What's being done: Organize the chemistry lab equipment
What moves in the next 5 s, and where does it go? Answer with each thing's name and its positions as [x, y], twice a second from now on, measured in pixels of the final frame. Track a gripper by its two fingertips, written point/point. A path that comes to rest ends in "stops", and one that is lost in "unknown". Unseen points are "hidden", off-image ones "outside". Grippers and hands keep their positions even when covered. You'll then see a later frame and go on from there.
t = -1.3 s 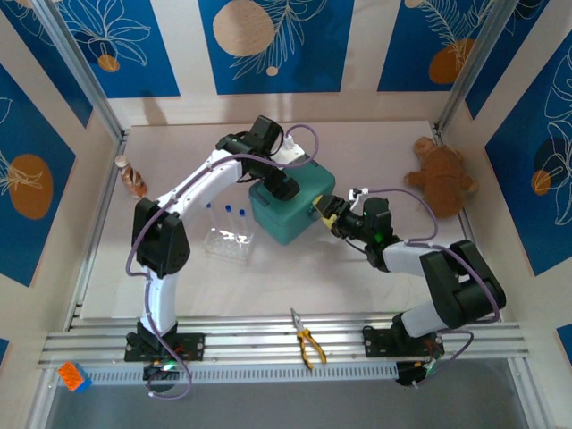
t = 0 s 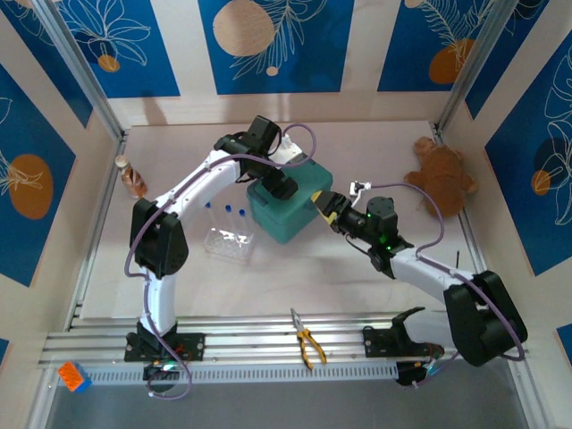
green plastic case: [290, 198] [290, 198] [290, 198] [290, 198] [289, 197] [289, 197] [288, 197] [281, 194] [274, 192] stops
robot's left gripper: [272, 171]/[290, 191] [272, 171]/[290, 191] [272, 171]/[290, 191] [272, 171]/[290, 191] [272, 171]/[290, 191] [272, 171]/[290, 191] [272, 171]/[290, 191] [269, 170]/[288, 189] [262, 164]/[282, 183] [232, 146]/[257, 163] [161, 165]/[191, 165]
robot's right gripper: [313, 196]/[320, 206] [312, 183]/[319, 192] [307, 185]/[314, 196] [307, 188]/[314, 198] [307, 188]/[314, 198] [308, 193]/[315, 203] [306, 194]/[314, 205] [303, 190]/[310, 201] [296, 169]/[303, 182] [326, 155]/[339, 166] [375, 188]/[398, 194]

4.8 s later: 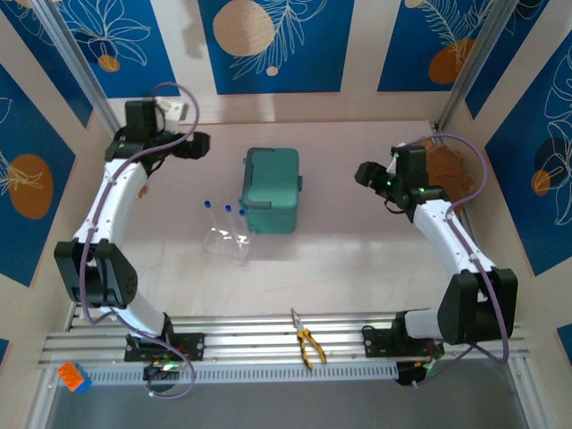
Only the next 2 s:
robot's left gripper: [176, 134]/[206, 140] [160, 185]/[188, 184] [165, 190]/[193, 191] [172, 207]/[199, 208] [175, 205]/[204, 208]
robot's right gripper: [361, 173]/[381, 183] [375, 190]/[398, 194] [364, 192]/[386, 192] [359, 203]/[380, 201] [361, 198]/[388, 196]

